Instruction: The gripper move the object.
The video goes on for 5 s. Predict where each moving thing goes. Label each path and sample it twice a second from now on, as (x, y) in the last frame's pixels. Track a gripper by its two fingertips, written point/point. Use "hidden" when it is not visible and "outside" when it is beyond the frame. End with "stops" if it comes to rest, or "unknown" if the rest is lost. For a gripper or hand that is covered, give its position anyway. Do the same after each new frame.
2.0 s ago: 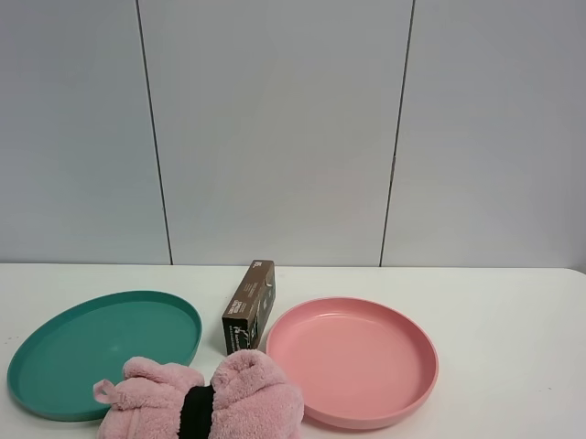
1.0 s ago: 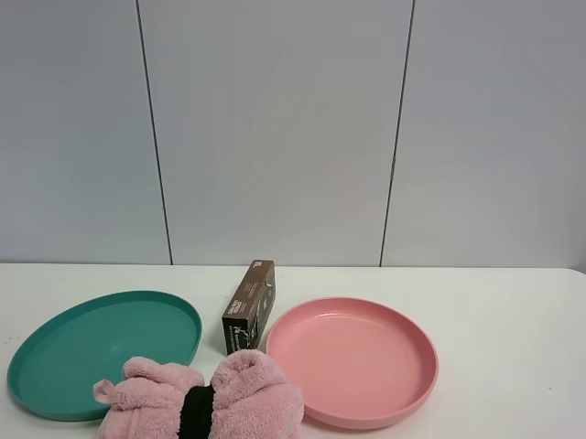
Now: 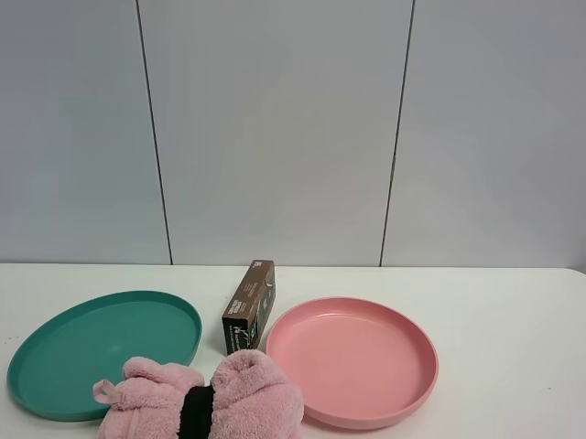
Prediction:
black robot gripper: outside outside (84, 156)/(173, 133) (123, 185)/(208, 163) (157, 212)/(237, 197) (186, 236)/(262, 230) (216, 260)/(287, 263) (212, 278)/(280, 285) (206, 284)/(273, 287) (212, 291)/(279, 291) (213, 303)/(279, 304)

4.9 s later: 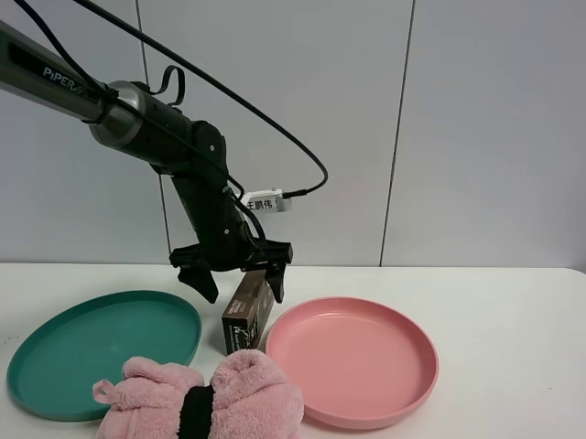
brown coffee box: (249, 307) (249, 307) (246, 309) (241, 310) (257, 300) (303, 272) (350, 245) (376, 238) (375, 289) (358, 323) (354, 336)
black robot gripper: (213, 301)/(279, 302) (213, 313)/(278, 314) (229, 309)/(261, 313) (225, 310)/(256, 315) (241, 300)/(272, 306) (288, 275)/(321, 283) (335, 249)/(370, 259) (359, 240)/(397, 250) (359, 289)/(393, 299) (344, 320)/(374, 330) (335, 321)/(376, 338)

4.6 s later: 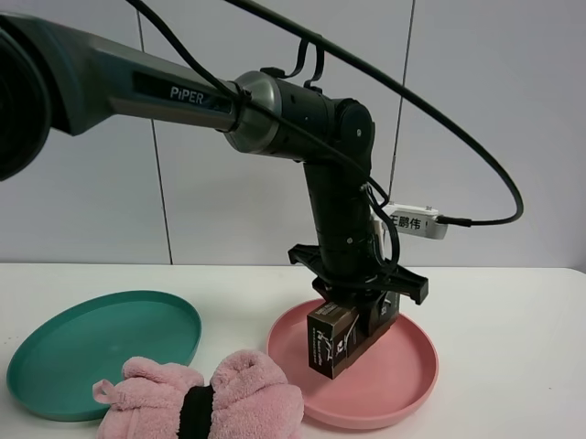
brown coffee box: (354, 328) (354, 338) (354, 347) (353, 353) (349, 349) (345, 345) stops
black robot gripper: (341, 325)/(370, 335) (333, 320)/(378, 339) (326, 316)/(386, 343) (321, 313)/(391, 346) (316, 308)/(385, 339) (311, 302)/(379, 333) (285, 268)/(352, 294) (251, 223)/(316, 243) (218, 177)/(281, 192) (161, 154)/(224, 172) (94, 142)/(157, 166)

